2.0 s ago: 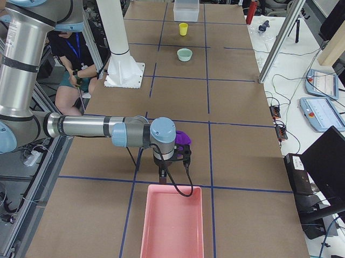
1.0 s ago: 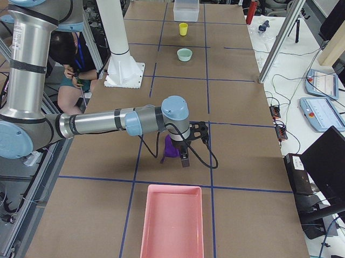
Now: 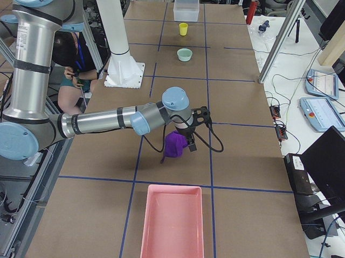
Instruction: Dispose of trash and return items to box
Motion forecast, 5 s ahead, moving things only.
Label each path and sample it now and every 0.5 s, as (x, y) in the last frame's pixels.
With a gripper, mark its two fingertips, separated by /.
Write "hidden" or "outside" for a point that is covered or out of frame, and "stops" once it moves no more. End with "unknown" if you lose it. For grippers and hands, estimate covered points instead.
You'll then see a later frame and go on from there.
purple cloth: (176, 144) (176, 144) (176, 145) (178, 150) (183, 163) (188, 180) (190, 197) (187, 212) (185, 226) stops
robot's left gripper: outside outside/(203, 3) outside/(203, 3) outside/(203, 2) outside/(202, 2) outside/(200, 2) outside/(199, 3) outside/(191, 2) (188, 13)/(187, 16) (185, 21)/(185, 23) (183, 25)/(182, 27)
robot's right gripper: (189, 131)/(193, 147) (187, 125)/(190, 138) (178, 131)/(180, 141) (179, 139)/(179, 140) (182, 146)/(183, 147) (197, 178)/(197, 178) (199, 181)/(203, 193) (199, 134)/(201, 150) (196, 129)/(198, 145) (192, 132)/(195, 148) (192, 133)/(194, 148)

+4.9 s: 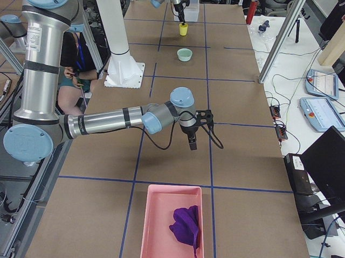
yellow cup: (183, 29) (185, 21) (188, 13) (190, 9) (193, 7) (195, 6) (195, 11) hidden hidden hidden hidden
robot's left gripper: (183, 25)/(182, 27) (182, 27)/(182, 27) (185, 16)/(185, 16) outside (195, 1)/(195, 1) (196, 4)/(196, 4) (196, 10)/(195, 10) (198, 7)/(195, 11) (204, 3)/(200, 9) (198, 27)/(197, 32) (185, 46)/(186, 49)

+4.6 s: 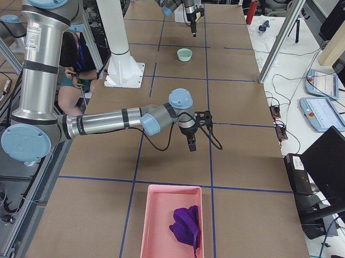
pale green bowl: (184, 55) (184, 55) (185, 53) (199, 33) (204, 19) (199, 11) (193, 3) (188, 4) (184, 8) stops
robot's left gripper: (193, 35)/(193, 39) (183, 49)/(184, 52) (182, 52)/(182, 52) (195, 35)/(195, 36) (208, 12)/(208, 12) outside outside outside outside/(183, 2) outside outside
robot's right gripper: (192, 134)/(194, 149) (191, 134)/(194, 150) (191, 135)/(193, 150) (191, 135)/(193, 151) (190, 135)/(192, 151) (190, 135)/(192, 151) (190, 135)/(193, 151) (190, 135)/(193, 151) (190, 136)/(192, 151) (182, 145)/(183, 161) (175, 152)/(175, 168)

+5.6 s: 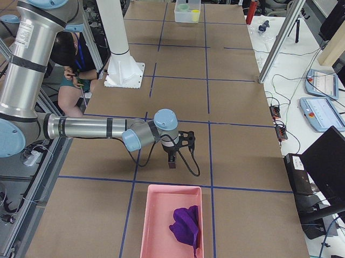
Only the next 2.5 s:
robot's right gripper: (174, 149)/(174, 166) (174, 148)/(174, 164) (175, 148)/(175, 164) (171, 158)/(172, 176) (173, 168)/(174, 186) (173, 168)/(174, 186)

